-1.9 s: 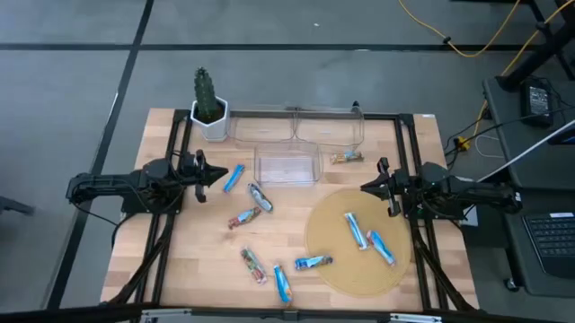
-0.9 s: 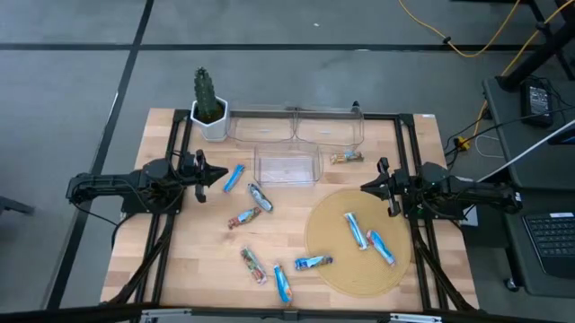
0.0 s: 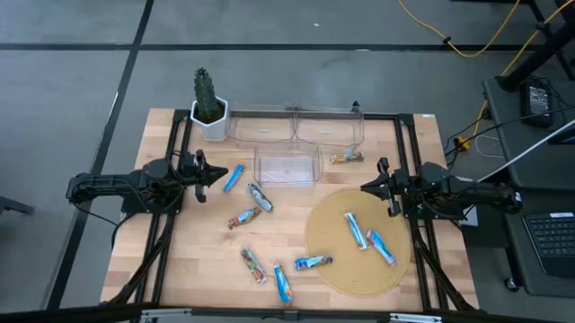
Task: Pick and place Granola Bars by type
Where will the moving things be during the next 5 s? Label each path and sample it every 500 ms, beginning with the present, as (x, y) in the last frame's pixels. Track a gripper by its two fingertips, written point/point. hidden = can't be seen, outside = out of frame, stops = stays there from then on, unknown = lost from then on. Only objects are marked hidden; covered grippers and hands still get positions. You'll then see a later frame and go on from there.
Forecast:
robot's left gripper: (229, 171)/(229, 171) (229, 171)/(229, 171) (229, 171)/(229, 171) (229, 171)/(229, 171) (229, 168)/(229, 168) (223, 155)/(223, 155) (223, 142)/(223, 143) (225, 163)/(225, 164) (221, 178)/(228, 186) (223, 182)/(232, 190) (227, 185)/(234, 191)
robot's right gripper: (361, 189)/(361, 187) (361, 189)/(361, 187) (361, 189)/(361, 187) (360, 172)/(361, 171) (361, 172)/(361, 171) (363, 169)/(364, 167) (373, 142)/(373, 141) (362, 140)/(362, 139) (359, 146)/(360, 144) stops

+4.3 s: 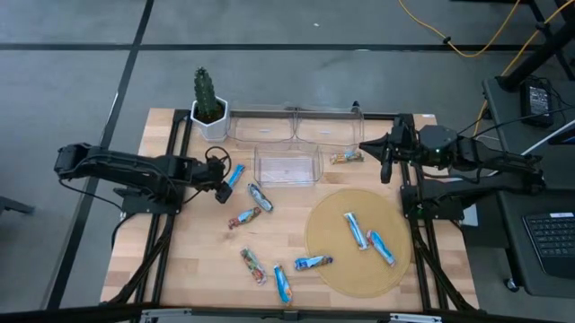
blue wrapped granola bar: (234, 178) (234, 178) (235, 178) (237, 171) (223, 139) (243, 138) hidden hidden hidden hidden hidden
robot's left gripper: (222, 180)/(231, 188) (225, 184)/(234, 191) (230, 190)/(232, 191) (241, 175)/(241, 176) (217, 150)/(217, 150) (242, 153)/(242, 153) (261, 115)/(261, 115) (260, 115)/(260, 115) (266, 127)/(266, 127) (266, 131)/(266, 131) (264, 128)/(266, 132)

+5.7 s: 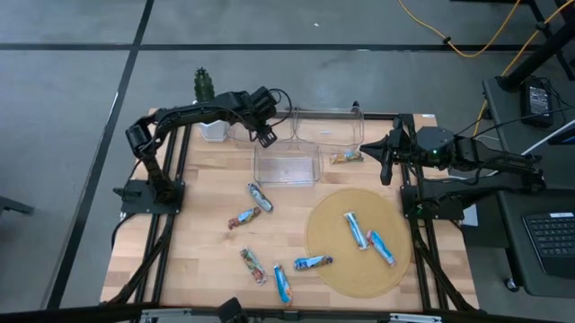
brown and blue granola bar: (244, 217) (244, 217) (244, 217) (244, 217) (244, 217) (244, 216) (244, 213) (244, 212) (250, 203) (256, 172) (258, 136)
robot's left gripper: (264, 126)/(269, 132) (263, 125)/(267, 133) (244, 172)/(247, 182) (239, 197)/(243, 206) (231, 222)/(237, 231) (229, 215)/(238, 226) (230, 208)/(239, 218) (236, 217)/(237, 218) (244, 213)/(244, 213) (251, 167)/(251, 168) (250, 141)/(250, 141)

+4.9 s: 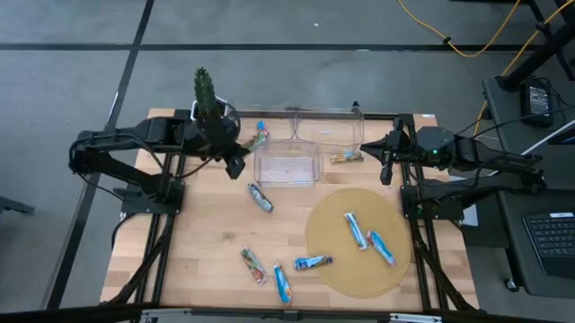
brown and blue granola bar: (255, 141) (266, 122) (274, 106) (278, 102) (277, 108) hidden hidden hidden (273, 132) stops
robot's left gripper: (248, 149)/(249, 150) (263, 132)/(263, 132) (269, 100)/(269, 100) (271, 107)/(272, 107) (266, 119)/(266, 119) (266, 124)/(266, 125) (268, 130)/(269, 131) (267, 133)/(268, 134) (266, 131)/(268, 134) (268, 127)/(272, 133) (263, 124)/(266, 131)

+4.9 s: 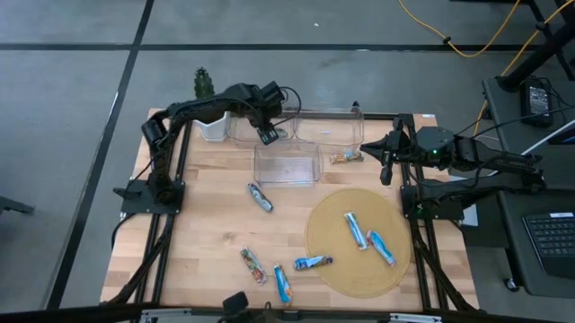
robot's left gripper: (265, 125)/(268, 131) (258, 143)/(259, 152) (259, 189)/(256, 198) (264, 200)/(261, 209) (266, 203)/(262, 215) (266, 199)/(262, 211) (272, 198)/(268, 210) (273, 202)/(271, 209) (273, 208)/(272, 209) (272, 210)/(272, 210) (271, 207)/(269, 212)

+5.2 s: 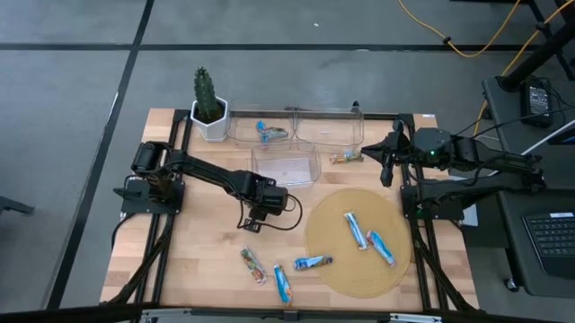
silver and blue granola bar: hidden hidden hidden hidden hidden hidden (306, 130) (323, 107) (322, 113) (320, 119) (319, 123)
robot's left gripper: (267, 207)/(265, 214) (267, 207)/(265, 213) (268, 207)/(266, 213) (268, 212)/(268, 212) (275, 207)/(275, 207) (298, 169)/(298, 169) (316, 125)/(316, 125) (333, 101)/(333, 101) (332, 110)/(332, 110) (331, 117)/(331, 117) (328, 120)/(328, 120)

